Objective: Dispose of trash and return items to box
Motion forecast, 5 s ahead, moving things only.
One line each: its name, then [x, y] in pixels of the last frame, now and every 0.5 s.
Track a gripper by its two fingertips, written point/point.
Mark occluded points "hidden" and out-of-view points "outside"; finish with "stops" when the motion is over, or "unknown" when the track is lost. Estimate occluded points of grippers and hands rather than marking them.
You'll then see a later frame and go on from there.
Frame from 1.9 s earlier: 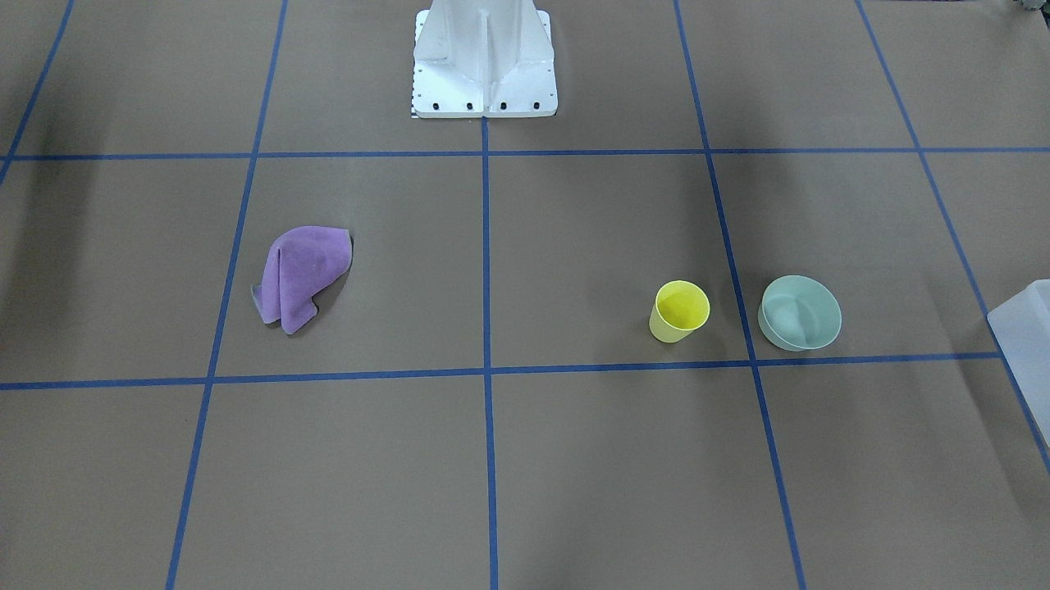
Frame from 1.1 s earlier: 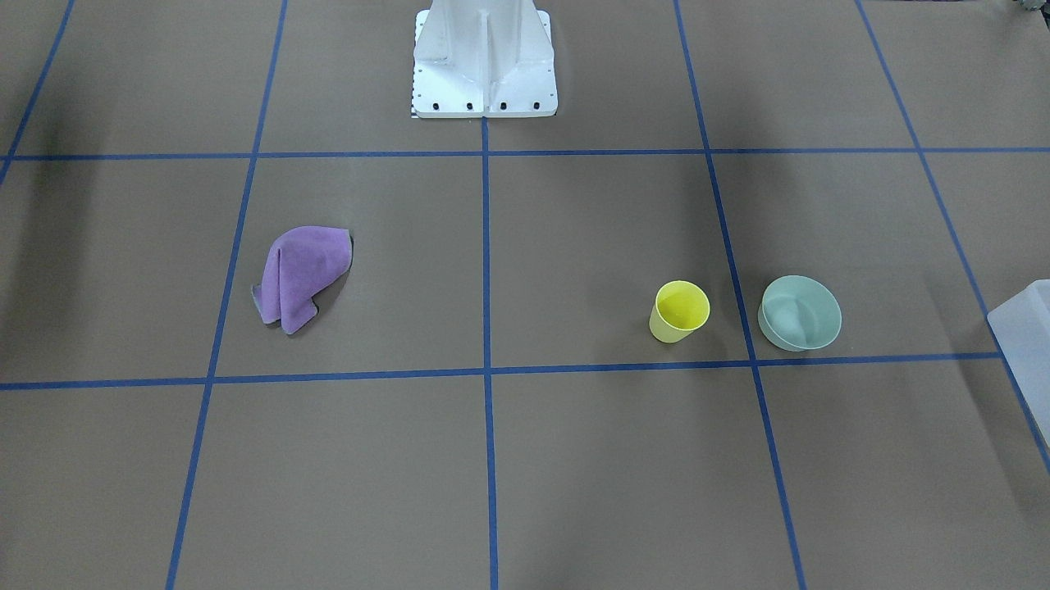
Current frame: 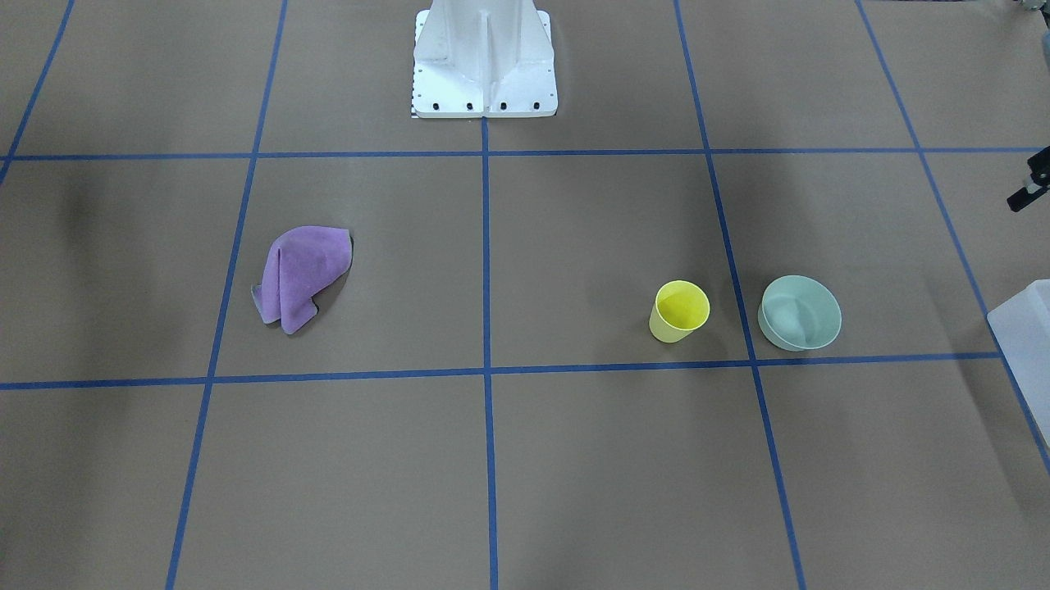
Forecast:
pale green bowl: [799, 313] [799, 313] [799, 313] [800, 313] [807, 313] [948, 311] [1048, 310] hidden hidden hidden hidden
robot's left gripper: outside/[1011, 210] [972, 273]/[912, 263] [897, 308]/[840, 299] [846, 325]/[818, 320] [843, 321]/[842, 320] [991, 321]/[990, 320] outside outside outside outside outside
robot's right gripper: outside [52, 243]/outside [105, 252]/[26, 261] stops

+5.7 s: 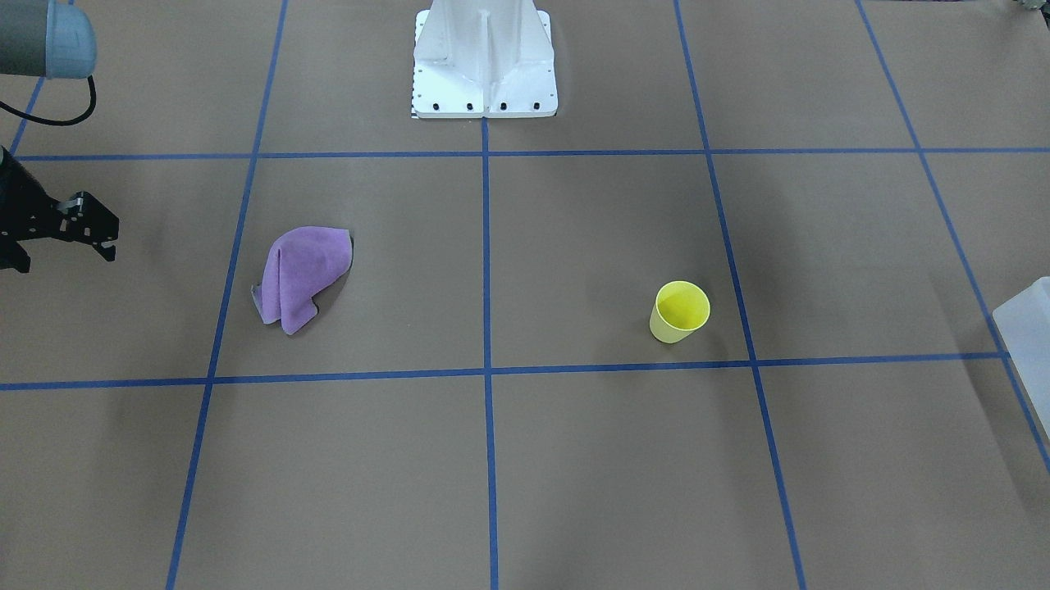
yellow cup: [679, 311] [679, 311] [679, 311] [679, 311] [716, 315] [753, 318] hidden hidden hidden hidden hidden
robot's left gripper: outside [872, 329]/[817, 321] [753, 319]/[699, 312] [732, 318]/[692, 312] [716, 315]/[715, 315] [871, 327]/[869, 327] outside outside outside outside outside

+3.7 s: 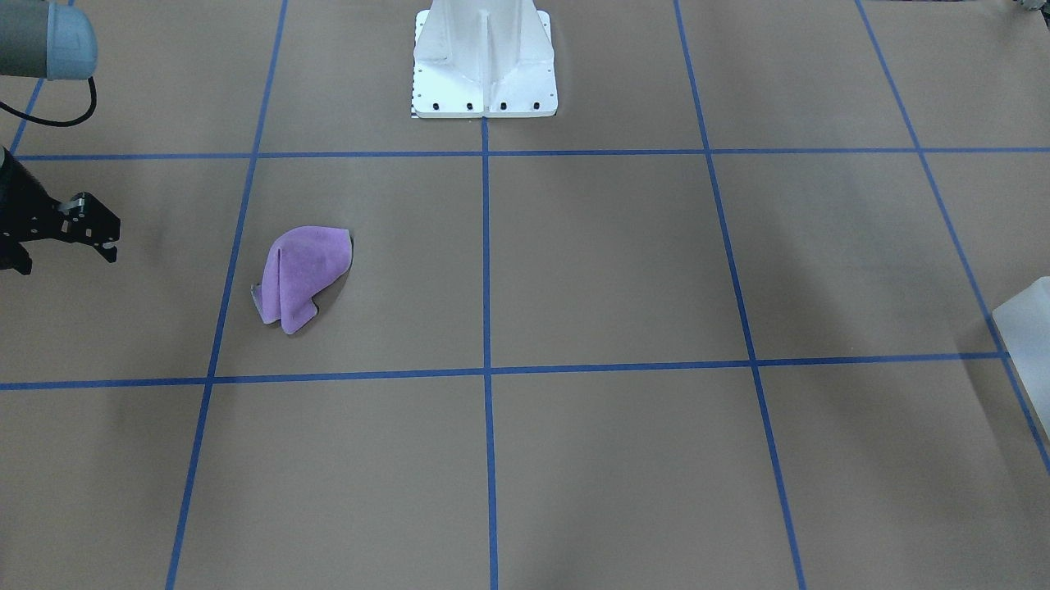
robot's right gripper: [111, 256]/[32, 266] [111, 256]/[32, 266] [112, 256]/[33, 266] [140, 248]/[65, 253] [225, 217]/[158, 212] [305, 218]/[247, 208] [302, 245]/[263, 237] [291, 260]/[262, 253] [271, 265]/[269, 264] [152, 270]/[150, 270] outside

